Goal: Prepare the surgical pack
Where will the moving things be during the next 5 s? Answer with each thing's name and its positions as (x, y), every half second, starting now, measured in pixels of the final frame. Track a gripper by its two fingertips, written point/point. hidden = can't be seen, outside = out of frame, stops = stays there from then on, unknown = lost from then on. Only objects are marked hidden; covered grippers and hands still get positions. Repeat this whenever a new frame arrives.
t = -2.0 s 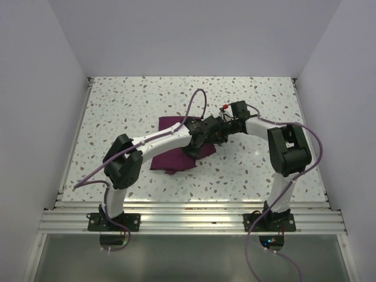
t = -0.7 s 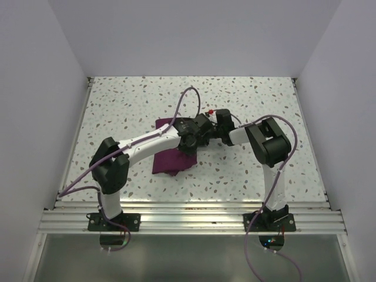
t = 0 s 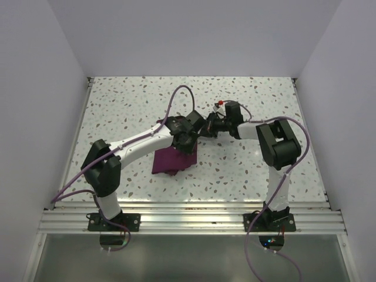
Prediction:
robot's left gripper: (187, 152)/(187, 152) (186, 153)/(186, 153) (186, 154)/(186, 154) (187, 154)/(187, 154) (186, 156)/(186, 156) (186, 155)/(186, 155) (185, 156)/(189, 158) (174, 133)/(180, 133) (191, 135)/(191, 135) (192, 137)/(192, 137) (194, 123)/(194, 123)
robot's right gripper: (193, 134)/(193, 134) (186, 129)/(186, 129) (190, 134)/(190, 134) (178, 134)/(178, 134) (196, 133)/(196, 133) (180, 148)/(180, 148) (187, 146)/(187, 146) (198, 138)/(199, 138) (186, 153)/(186, 153) (193, 169)/(193, 169) (190, 155)/(190, 155)

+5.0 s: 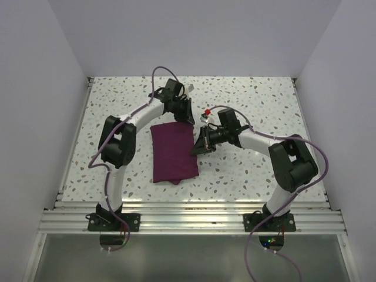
maroon folded cloth pack: (173, 153) (173, 153) (173, 152) (173, 152) (176, 150) (177, 147) (177, 145) (177, 145) (180, 142) (183, 140) (183, 140)
robot's left gripper: (194, 123)/(194, 123) (193, 127)/(193, 127) (172, 105)/(181, 104) (140, 151)/(147, 151) (149, 151)/(153, 151) (163, 122)/(169, 121) (139, 143)/(139, 143) (150, 172)/(150, 172) (160, 154)/(160, 154) (149, 150)/(152, 148) (148, 149)/(149, 149)
robot's right gripper: (190, 154)/(190, 154) (197, 178)/(197, 178) (197, 157)/(197, 157) (199, 151)/(200, 151) (200, 160)/(200, 161) (192, 164)/(194, 164) (204, 151)/(206, 151) (199, 112)/(201, 112) (198, 126)/(199, 126) (207, 134)/(208, 135) (209, 135)/(210, 136)

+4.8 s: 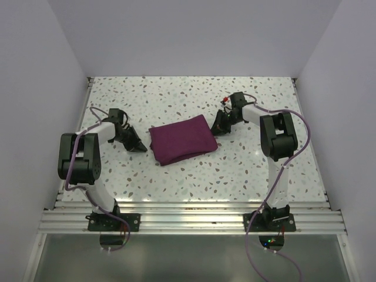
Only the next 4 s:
robot's left gripper: (146, 150)/(146, 150) (153, 147)/(153, 147) (153, 146)/(153, 146) (158, 143)/(158, 143) (157, 146)/(157, 146) (146, 145)/(147, 144) (152, 135)/(152, 135) (154, 147)/(154, 147) (145, 133)/(146, 133)

